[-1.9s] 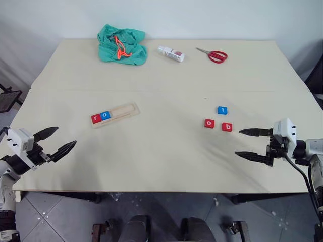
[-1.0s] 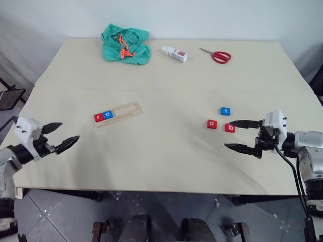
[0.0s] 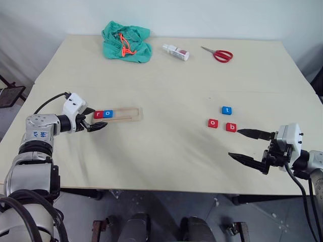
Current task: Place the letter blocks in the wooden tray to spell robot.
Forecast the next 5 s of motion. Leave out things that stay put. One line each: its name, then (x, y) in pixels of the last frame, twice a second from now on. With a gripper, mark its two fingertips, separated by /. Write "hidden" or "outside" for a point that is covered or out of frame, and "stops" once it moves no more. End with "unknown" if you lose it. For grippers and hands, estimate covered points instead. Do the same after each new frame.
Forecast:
wooden tray: (117, 115) (118, 115) (116, 117) (118, 119) (117, 119) (116, 118) (117, 118) (119, 118) (136, 128) (157, 140) (187, 148)
red letter r block: (98, 114) (105, 115) (104, 116) (105, 121) (105, 122) (105, 121) (106, 121) (107, 120) (123, 128) (144, 138) (173, 145)
blue letter o block: (108, 114) (114, 113) (113, 115) (114, 117) (114, 118) (114, 117) (115, 117) (116, 117) (132, 126) (153, 137) (183, 145)
left gripper: (95, 110)/(107, 123) (101, 116)/(110, 130) (100, 119)/(109, 135) (102, 125)/(110, 141) (97, 122)/(106, 137) (91, 118)/(102, 132) (93, 119)/(103, 133) (95, 119)/(105, 134) (112, 125)/(119, 141) (133, 133)/(137, 149) (161, 138)/(165, 156)
right gripper: (237, 131)/(228, 153) (235, 126)/(226, 148) (231, 124)/(222, 146) (227, 122)/(218, 144) (226, 122)/(218, 144) (228, 125)/(219, 147) (229, 125)/(220, 146) (231, 125)/(221, 146) (230, 128)/(223, 150) (229, 133)/(225, 156) (230, 138)/(226, 160)

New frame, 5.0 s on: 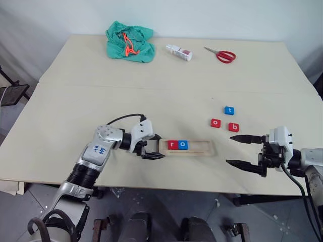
wooden tray: (187, 148) (199, 158) (200, 158) (200, 159) (200, 159) (199, 159) (198, 158) stops
red letter r block: (173, 145) (184, 155) (185, 156) (185, 156) (186, 156) (185, 156) (184, 156) stops
blue letter o block: (183, 145) (195, 156) (196, 156) (196, 156) (196, 157) (195, 156) (194, 156) stops
red letter b block: (234, 127) (233, 127) (234, 127) (234, 127) (234, 127) (233, 127) (232, 127) (232, 127) (229, 126) (230, 128) (234, 142)
left gripper: (161, 138)/(165, 156) (173, 146)/(176, 166) (174, 147)/(178, 170) (168, 140)/(172, 163) (158, 132)/(159, 157) (157, 138)/(156, 164) (157, 140)/(156, 166) (158, 140)/(159, 167) (158, 143)/(159, 170) (158, 142)/(159, 169) (155, 141)/(155, 168)
right gripper: (230, 138)/(226, 160) (237, 142)/(233, 164) (238, 141)/(233, 163) (242, 134)/(232, 153) (246, 131)/(227, 140) (250, 138)/(229, 144) (251, 139)/(229, 143) (243, 125)/(224, 126) (238, 125)/(219, 126) (236, 128)/(225, 130) (243, 142)/(227, 143)

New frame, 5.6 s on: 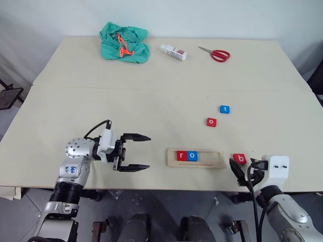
red letter b block: (240, 159) (240, 159) (242, 160) (243, 160) (238, 157) (219, 150) (214, 153) (209, 155) (205, 157) (202, 157) (198, 156)
right gripper: (251, 158)/(230, 158) (249, 156)/(233, 170) (245, 146)/(238, 166) (242, 150)/(241, 170) (236, 151)/(235, 162) (218, 144)/(216, 156) (215, 144)/(214, 158) (211, 145)/(211, 160) (212, 149)/(210, 159) (208, 156)/(207, 159) (203, 157)/(203, 159)

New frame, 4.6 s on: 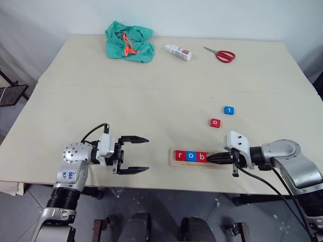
red letter r block: (181, 155) (176, 155) (175, 155) (175, 155) (175, 155) (175, 155) (173, 155) stops
blue letter o block: (191, 156) (186, 156) (186, 156) (185, 156) (186, 156) (185, 156) (184, 156) stops
red letter b block: (202, 157) (197, 156) (197, 157) (195, 156) (196, 157) (196, 157) (194, 156) stops
red letter o block: (216, 123) (215, 123) (215, 123) (215, 123) (215, 123) (215, 123) (213, 123) (212, 122) (211, 122) (217, 125) (236, 140)
right gripper: (207, 158)/(207, 159) (202, 156)/(202, 158) (209, 150)/(207, 154) (237, 136)/(225, 148) (242, 132)/(225, 141) (237, 130)/(220, 139) (219, 121)/(200, 127) (218, 121)/(202, 126) (217, 122)/(204, 124) (222, 126)/(212, 127) (242, 140)/(230, 141)

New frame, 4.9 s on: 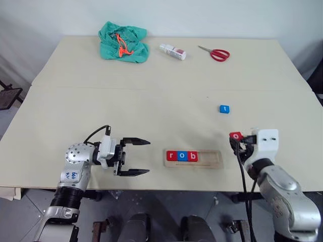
red letter o block: (236, 137) (235, 151) (235, 155) (236, 155) (235, 153) (229, 146) (217, 149) (208, 156) stops
left gripper: (150, 143)/(150, 170) (147, 143)/(147, 170) (146, 143)/(145, 170) (145, 143)/(144, 170) (142, 141)/(142, 169) (142, 138)/(143, 165) (145, 138)/(146, 164) (146, 139)/(147, 165) (147, 138)/(148, 165) stops
right gripper: (242, 137)/(230, 138) (242, 151)/(229, 151) (242, 150)/(227, 156) (238, 146)/(230, 161) (234, 143)/(231, 162) (229, 140)/(227, 152) (217, 143)/(215, 155) (207, 150)/(206, 162) (213, 143)/(211, 164) (213, 159)/(213, 161) (208, 157)/(208, 159)

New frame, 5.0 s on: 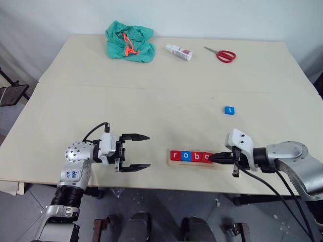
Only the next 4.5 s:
wooden tray: (197, 159) (197, 159) (197, 159) (196, 159) (195, 158) (195, 158) (193, 158) (191, 158) (193, 158) (194, 159)
red letter r block: (176, 155) (175, 155) (175, 155) (175, 155) (174, 155) (173, 155) (171, 155) (169, 155) (171, 155) (172, 155)
blue letter o block: (186, 156) (186, 156) (186, 156) (185, 156) (184, 156) (184, 156) (181, 156) (179, 156) (181, 156) (183, 156)
red letter b block: (197, 157) (197, 157) (196, 157) (195, 157) (194, 156) (194, 156) (192, 156) (190, 156) (192, 156) (193, 156)
red letter o block: (208, 157) (207, 158) (207, 157) (206, 157) (205, 157) (204, 157) (202, 157) (200, 156) (202, 157) (204, 157)
blue letter t block: (230, 110) (230, 110) (230, 110) (230, 110) (228, 110) (228, 110) (224, 109) (222, 108) (229, 125) (236, 143)
right gripper: (208, 157)/(208, 159) (214, 153)/(214, 155) (218, 149)/(218, 150) (224, 144)/(224, 146) (249, 137)/(231, 148) (237, 112)/(219, 114) (232, 109)/(214, 111) (228, 107)/(212, 107) (234, 123)/(220, 124) (241, 141)/(229, 143)

